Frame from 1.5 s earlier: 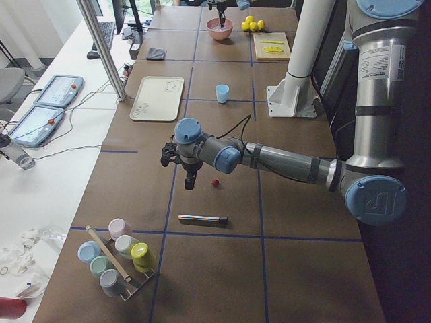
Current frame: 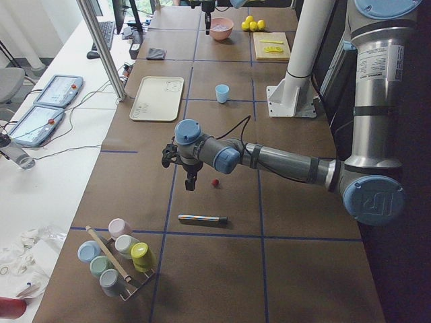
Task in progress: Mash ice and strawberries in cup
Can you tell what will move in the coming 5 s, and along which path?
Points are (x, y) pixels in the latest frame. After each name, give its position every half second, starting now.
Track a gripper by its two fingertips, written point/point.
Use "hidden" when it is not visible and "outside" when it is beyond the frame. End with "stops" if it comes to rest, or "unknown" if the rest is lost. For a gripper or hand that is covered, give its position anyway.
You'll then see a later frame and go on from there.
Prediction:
robot's left gripper: (193, 188)/(198, 169) (194, 190)/(199, 171) (195, 191)/(200, 172) (194, 191)/(199, 172) (194, 191)/(199, 172) (193, 190)/(198, 171) (193, 189)/(198, 170) (193, 189)/(197, 171) (197, 187)/(200, 170) (203, 187)/(205, 170) (209, 189)/(211, 172)
robot's right gripper: (208, 36)/(208, 34) (217, 68)/(217, 66) (221, 84)/(222, 82) (223, 88)/(223, 86) (223, 90)/(223, 84) (223, 91)/(223, 82) (222, 89)/(223, 80) (217, 77)/(218, 69) (212, 56)/(214, 49) (208, 36)/(208, 29) (207, 28)/(207, 20)

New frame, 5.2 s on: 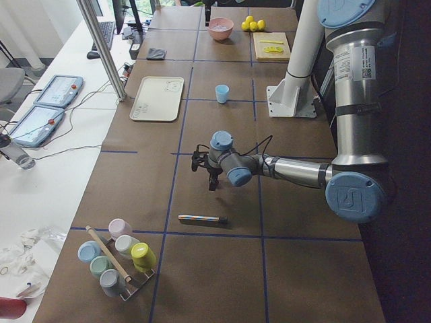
red strawberry: (215, 183) hidden hidden (215, 183) (215, 183) (215, 183) (215, 183) (215, 183) (215, 183) (215, 180) (213, 159)
robot's left gripper: (211, 189)/(213, 173) (213, 189)/(215, 173) (213, 188)/(215, 175) (215, 188)/(216, 175) (216, 188)/(217, 178) (216, 188)/(217, 179) (216, 188)/(217, 179) (216, 188)/(217, 179) (216, 187)/(217, 180) (216, 184)/(216, 179) (217, 171)/(217, 165)

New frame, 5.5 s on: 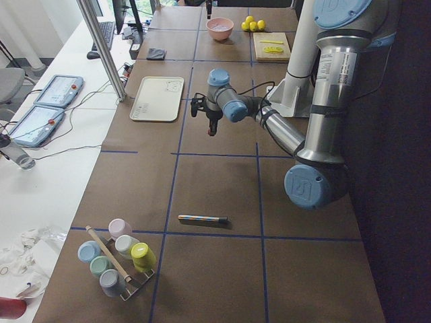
red strawberry: (210, 132) (213, 116) (216, 101) (219, 86) hidden hidden hidden hidden hidden hidden hidden
robot's left gripper: (212, 136)/(212, 132) (220, 101)/(220, 97) (222, 87)/(221, 83) (220, 87)/(220, 83) (222, 88)/(222, 84) (225, 89)/(224, 84) (224, 88)/(223, 84) (223, 91)/(222, 80) (217, 94)/(215, 82) (209, 105)/(209, 92) (204, 128)/(206, 114)
robot's right gripper: (209, 21)/(208, 13) (209, 15)/(208, 8) (212, 12)/(210, 6) (213, 12)/(211, 6) (213, 12)/(211, 6) (212, 11)/(211, 6) (212, 11)/(211, 5) (212, 11)/(210, 6) (212, 11)/(211, 6) (210, 7)/(209, 2) (212, 4)/(211, 0)

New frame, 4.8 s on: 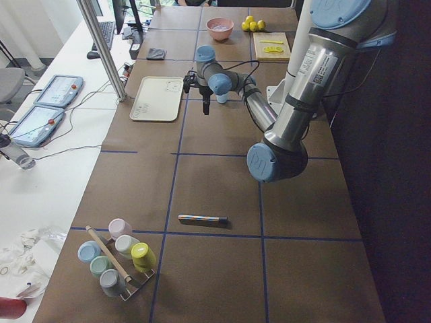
robot's left gripper: (206, 115)/(208, 102) (200, 144)/(204, 129) (197, 176)/(202, 160) (189, 200)/(195, 182) (191, 214)/(196, 196) (191, 220)/(194, 201) (187, 225)/(190, 206) (188, 227)/(190, 208) stops

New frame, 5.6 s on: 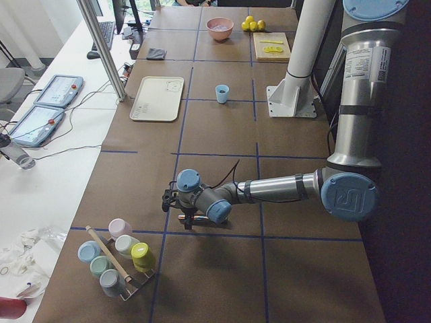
steel muddler with black tip: (203, 219) (202, 217) (202, 214) (196, 200) (184, 171) (171, 142) (168, 114) (179, 92) (192, 84) (206, 77) (211, 74)
robot's left gripper: (190, 227)/(192, 210) (190, 224)/(192, 213) (191, 222)/(192, 216) (185, 206)/(186, 200) (165, 170)/(168, 164) (147, 133)/(151, 129) (154, 105)/(158, 101) (167, 81)/(171, 77) (186, 73)/(190, 69) (199, 71)/(203, 67) (202, 65)/(206, 61)

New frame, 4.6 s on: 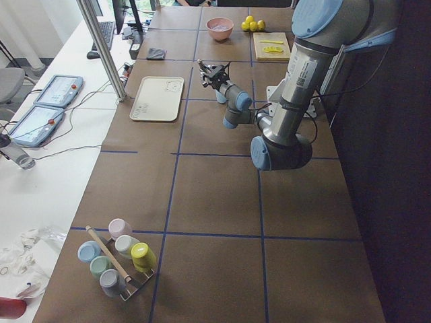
robot's left gripper: (200, 69)/(204, 66) (203, 66)/(207, 62) (208, 66)/(212, 63) (211, 68)/(215, 64) (212, 67)/(216, 64) (211, 66)/(215, 63) (210, 67)/(214, 63) (209, 70)/(213, 66) (208, 72)/(212, 69) stops

